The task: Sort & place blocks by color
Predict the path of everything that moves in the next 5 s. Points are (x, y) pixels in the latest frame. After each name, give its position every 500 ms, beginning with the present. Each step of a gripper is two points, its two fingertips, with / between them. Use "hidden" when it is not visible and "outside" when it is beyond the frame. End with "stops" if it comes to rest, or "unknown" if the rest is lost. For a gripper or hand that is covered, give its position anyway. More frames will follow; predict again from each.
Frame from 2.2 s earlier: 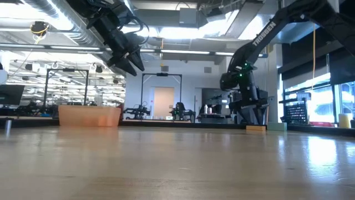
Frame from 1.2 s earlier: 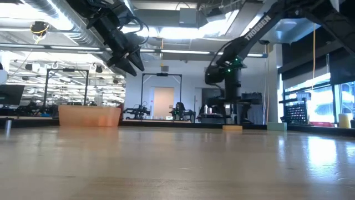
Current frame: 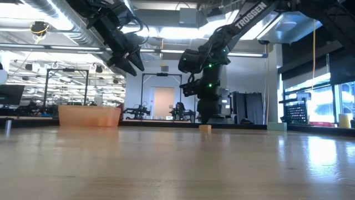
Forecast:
orange block: (205, 128) (205, 128) (205, 128) (205, 128) (205, 128) (205, 128) (205, 128) (205, 128) (208, 128) (198, 119) (187, 94)
robot's left gripper: (137, 75)/(144, 71) (136, 75)/(143, 71) (136, 75)/(143, 71) (137, 75)/(143, 71) (134, 77)/(140, 74) (132, 78)/(138, 75) stops
robot's right gripper: (205, 123)/(205, 116) (193, 98)/(200, 95) (177, 74)/(187, 77) (170, 72)/(181, 79) (177, 87)/(189, 93) (193, 109)/(206, 112) (199, 118)/(212, 122) (199, 129)/(213, 132) (205, 130)/(213, 131) (201, 126)/(207, 128) (184, 87)/(187, 92)

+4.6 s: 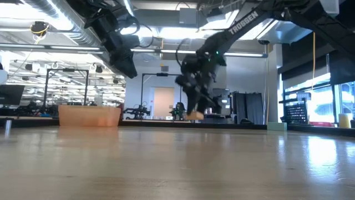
orange block: (195, 116) (184, 86) (175, 63) (170, 54) (168, 50) (169, 50) (164, 55) (145, 73) (125, 87) (105, 102) (96, 112)
robot's left gripper: (133, 78)/(137, 76) (145, 70)/(142, 72) (164, 54)/(159, 59) (169, 48)/(163, 55) (172, 44)/(166, 50) (172, 53)/(171, 55) (169, 59)/(167, 61) (142, 78)/(142, 79) (97, 97)/(99, 98) (94, 110)/(97, 112) (96, 103)/(100, 105)
robot's right gripper: (191, 116)/(197, 119) (179, 77)/(182, 83) (173, 59)/(174, 66) (168, 46)/(168, 54) (167, 44)/(166, 52) (167, 41)/(166, 49) (168, 44)/(168, 56) (183, 67)/(186, 74) (191, 71)/(195, 74) (192, 72)/(195, 75) (204, 79)/(209, 80)

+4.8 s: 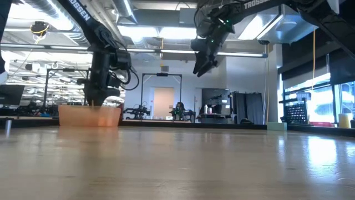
orange block: (95, 109) (96, 115) (98, 120) stops
teal block: (277, 127) (277, 127) (277, 127) (277, 127) (277, 127) (275, 127) (267, 126) (256, 126) (238, 126) (228, 126) (228, 126)
robot's left gripper: (93, 109)/(98, 111) (89, 94)/(93, 97) (90, 87)/(94, 90) (98, 75)/(102, 76) stops
robot's right gripper: (194, 73)/(198, 76) (207, 80)/(212, 81) (220, 88)/(227, 89) (254, 110)/(264, 108) (260, 118)/(272, 118) (261, 121)/(274, 121) (256, 119)/(267, 121) (246, 119)/(255, 121) (233, 118)/(238, 122) (221, 110)/(223, 113) (225, 115)/(220, 116)

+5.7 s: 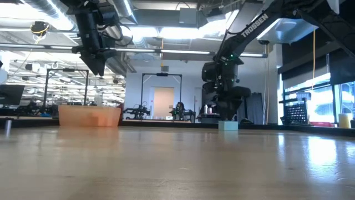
teal block: (228, 126) (229, 126) (216, 114) (189, 81) (169, 48) (168, 44) (168, 44) (169, 44) (170, 44) stops
robot's left gripper: (98, 75)/(103, 76) (102, 76)/(106, 76) (114, 71)/(113, 68) (103, 67)/(99, 63) (125, 43)/(119, 44) (134, 41)/(130, 44) (139, 35)/(134, 40) (139, 35)/(134, 40) (139, 35)/(134, 40) (137, 37)/(131, 43) (139, 35)/(130, 44)
robot's right gripper: (229, 119)/(223, 120) (229, 131)/(224, 130) (217, 123)/(214, 123) (185, 87)/(182, 88) (164, 42)/(162, 48) (163, 42)/(162, 48) (163, 42)/(162, 48) (164, 42)/(162, 48) (165, 42)/(163, 48) (167, 43)/(165, 49) (167, 44)/(165, 50)

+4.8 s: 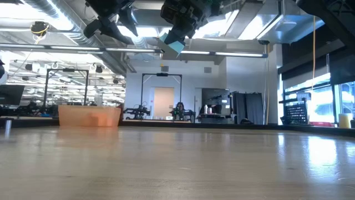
teal block: (171, 46) (172, 46) (172, 46) (172, 45) (170, 41) (169, 39) (167, 39) (160, 43) (153, 47) (99, 51) (12, 10)
robot's left gripper: (138, 36)/(130, 44) (139, 35)/(130, 44) (140, 34)/(131, 43) (148, 33)/(137, 38) (162, 26)/(151, 35) (170, 31)/(160, 41) (171, 33)/(166, 39) (170, 35)/(165, 41) (159, 44)/(154, 48) (107, 52)/(102, 50) (24, 12)/outside
robot's right gripper: (167, 43)/(165, 49) (167, 44)/(165, 50) (167, 44)/(165, 50) (167, 43)/(165, 49) (167, 37)/(164, 44) (165, 34)/(162, 41) (165, 33)/(162, 40) (165, 35)/(161, 45) (188, 47)/(187, 61) (204, 46)/(204, 55) (224, 19)/(213, 36)

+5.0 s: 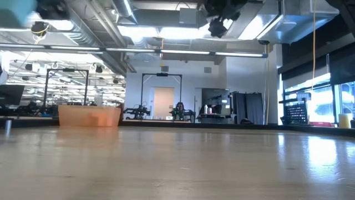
robot's left gripper: (24, 12)/outside outside outside outside outside outside outside outside outside outside outside
robot's right gripper: (224, 19)/(213, 36) (226, 1)/(211, 22) outside/(211, 20) outside/(211, 20) outside/(212, 16) outside outside outside outside/(279, 3) outside/(263, 15) (277, 18)/(263, 33)

